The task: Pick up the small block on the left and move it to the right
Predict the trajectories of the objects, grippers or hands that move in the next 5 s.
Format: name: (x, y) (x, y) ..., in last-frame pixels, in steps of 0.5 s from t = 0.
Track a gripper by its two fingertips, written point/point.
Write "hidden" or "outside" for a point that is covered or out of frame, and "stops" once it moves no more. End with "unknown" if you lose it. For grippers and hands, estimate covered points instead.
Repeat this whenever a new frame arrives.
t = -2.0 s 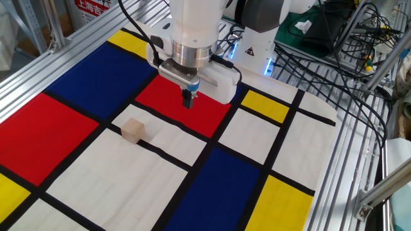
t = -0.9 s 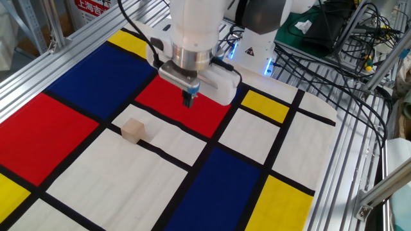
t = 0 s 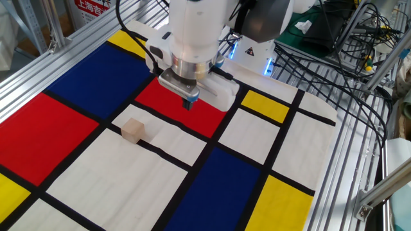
gripper: (187, 107)/(187, 107) (175, 114)/(175, 114) (157, 117)/(157, 117) (142, 115)/(142, 115) (133, 115)/(133, 115) (133, 123)/(133, 123) (131, 126)/(131, 126) stops

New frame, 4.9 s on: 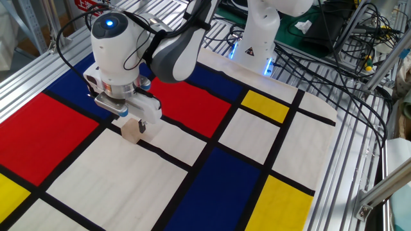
gripper: (130, 125)/(130, 125) (118, 119)/(142, 131) (117, 116)/(142, 127) (118, 119)/(142, 130) (119, 124)/(143, 135) stops

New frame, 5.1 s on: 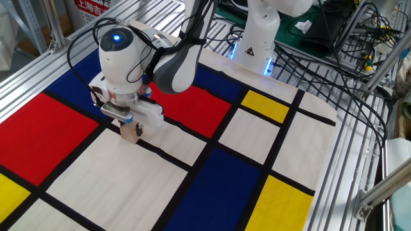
small wooden cube: (132, 130) (132, 130) (130, 128) (134, 132) (153, 134) (168, 137) (189, 141) (197, 142) stops
gripper: (120, 126)/(144, 136) (120, 126)/(144, 136) (125, 127)/(138, 132) (128, 128)/(140, 134) (141, 133)/(154, 139) (159, 134)/(172, 140) (182, 137)/(194, 144) (191, 139)/(204, 146) stops

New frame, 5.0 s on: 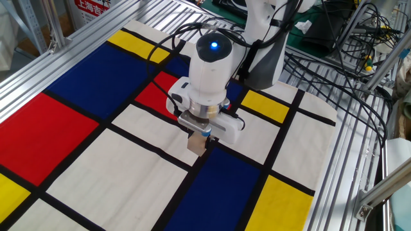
small wooden cube: (198, 142) (198, 142) (198, 142) (198, 142) (198, 142) (197, 145) (193, 153) stops
gripper: (192, 139)/(205, 146) (192, 139)/(205, 146) (192, 139)/(205, 146) (192, 139)/(205, 146) (192, 139)/(205, 146) (192, 139)/(205, 146) (192, 139)/(205, 146) (187, 135)/(211, 149) (188, 135)/(212, 149) (192, 130)/(217, 145) (183, 121)/(209, 136)

